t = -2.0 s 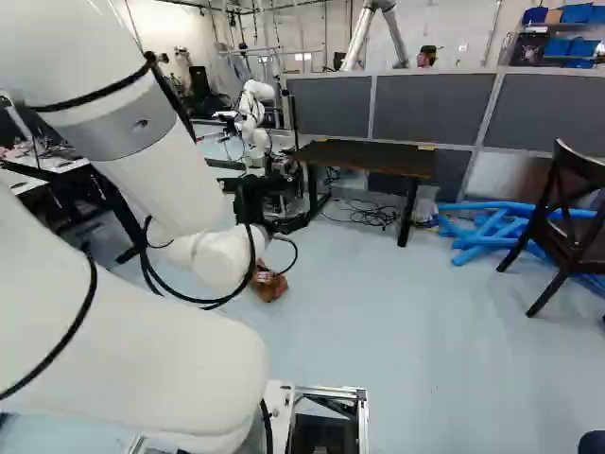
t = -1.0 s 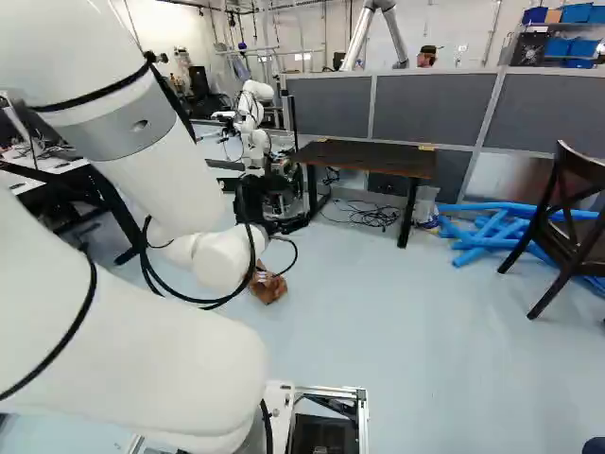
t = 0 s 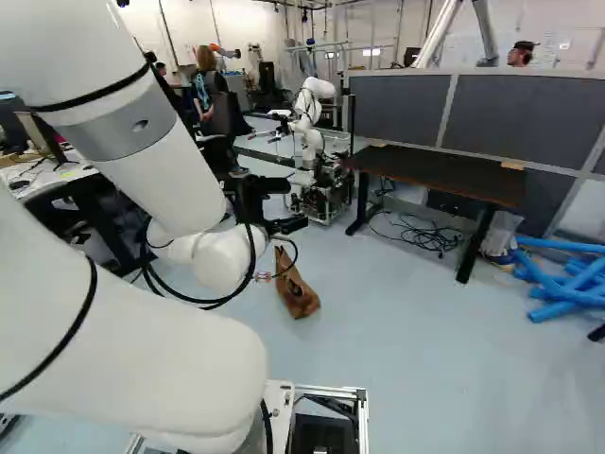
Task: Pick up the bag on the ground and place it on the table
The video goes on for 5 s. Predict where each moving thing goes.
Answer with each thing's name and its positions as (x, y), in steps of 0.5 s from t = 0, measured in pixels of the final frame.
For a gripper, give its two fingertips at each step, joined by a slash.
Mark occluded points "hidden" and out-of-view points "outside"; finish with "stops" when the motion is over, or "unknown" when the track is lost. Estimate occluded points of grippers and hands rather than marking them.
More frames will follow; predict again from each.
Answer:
brown paper bag: (296, 287) (314, 297) stops
black gripper with orange fingertips: (239, 214)/(306, 219) (240, 212)/(306, 217) (246, 207)/(309, 211) (258, 204)/(316, 209) (270, 208)/(322, 213) (275, 215)/(323, 221) (279, 222)/(324, 230) (283, 229)/(325, 238) (285, 237)/(326, 245) (287, 245)/(327, 251) (289, 253)/(328, 257)

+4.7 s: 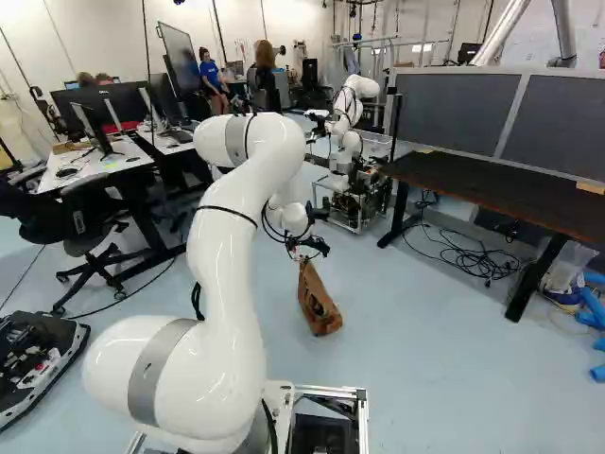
brown paper bag: (318, 299) (318, 299) (318, 299) (318, 299) (318, 299) (318, 299) (318, 299) (317, 302) (313, 303) (306, 307) (303, 313)
black gripper with orange fingertips: (288, 248)/(328, 253) (289, 257)/(328, 259) (290, 266)/(327, 265) (290, 275)/(327, 271) (291, 282)/(327, 276) (292, 289)/(327, 282) (295, 295)/(324, 288) (306, 294)/(312, 293) (305, 294)/(309, 293) (302, 294)/(307, 294) (301, 297)/(306, 297)

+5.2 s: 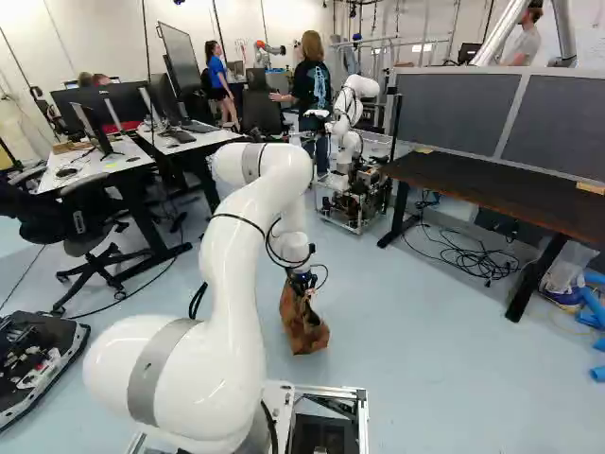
brown paper bag: (302, 316) (302, 316) (302, 315) (302, 310) (302, 305) (300, 300) (294, 303) (288, 301) (282, 298) (278, 291) (280, 284)
black gripper with orange fingertips: (301, 299)/(305, 299) (300, 298)/(305, 298) (300, 297)/(304, 297) (299, 292)/(303, 292) (297, 288)/(302, 288) (295, 283)/(300, 283) (290, 281)/(295, 281) (285, 277)/(290, 277) (279, 271)/(284, 271) (276, 264)/(281, 264) (278, 258)/(282, 258)

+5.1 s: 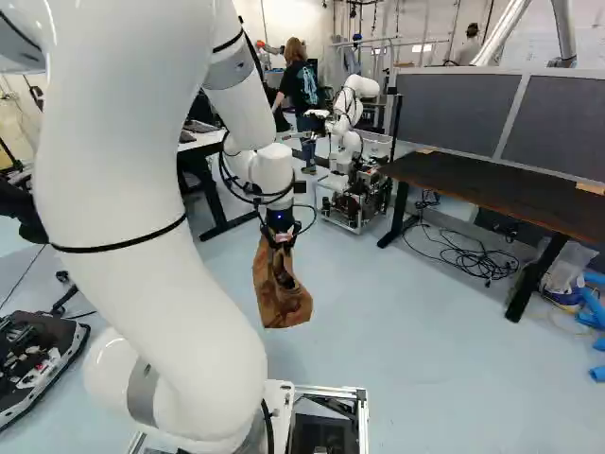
brown paper bag: (281, 282) (289, 271) (297, 258) (292, 253) (286, 243) (284, 230) (284, 218) (283, 210) (281, 204) stops
black gripper with orange fingertips: (278, 256)/(283, 256) (285, 244)/(290, 244) (293, 231)/(298, 231) (290, 221)/(295, 221) (286, 210)/(292, 210) (283, 197)/(289, 197) (281, 184)/(287, 184) (280, 175)/(286, 175) (278, 168)/(285, 168) stops

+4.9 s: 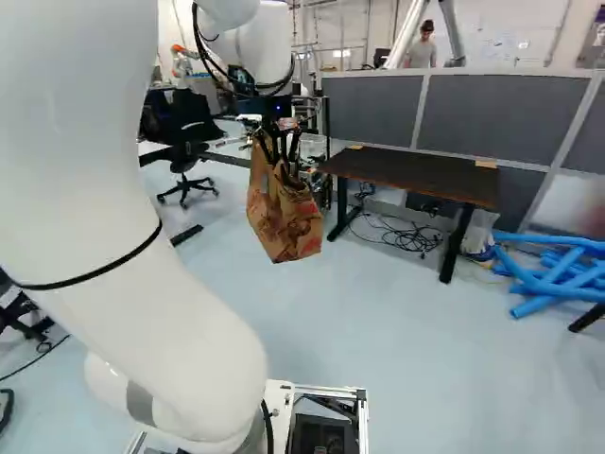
brown paper bag: (283, 203) (279, 204) (277, 204) (281, 204) (280, 204) (282, 203) (281, 203) (280, 203) (284, 200) (283, 195) (290, 192)

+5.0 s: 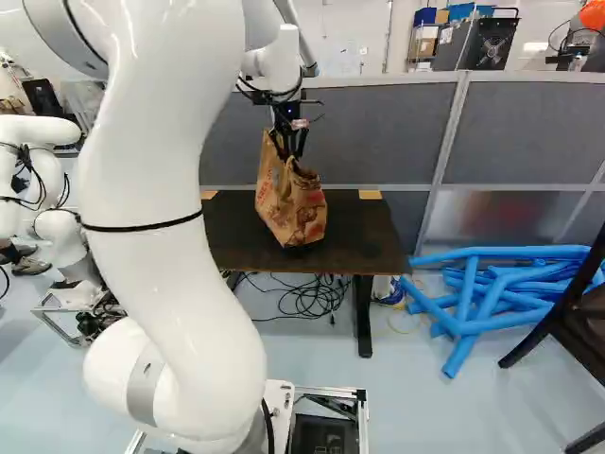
black gripper with orange fingertips: (290, 165)/(296, 165) (296, 172)/(302, 172) (299, 179)/(304, 179) (295, 181)/(308, 181) (280, 184)/(318, 182) (276, 181)/(317, 176) (268, 173)/(308, 167) (263, 166)/(304, 157) (260, 160)/(301, 149) stops

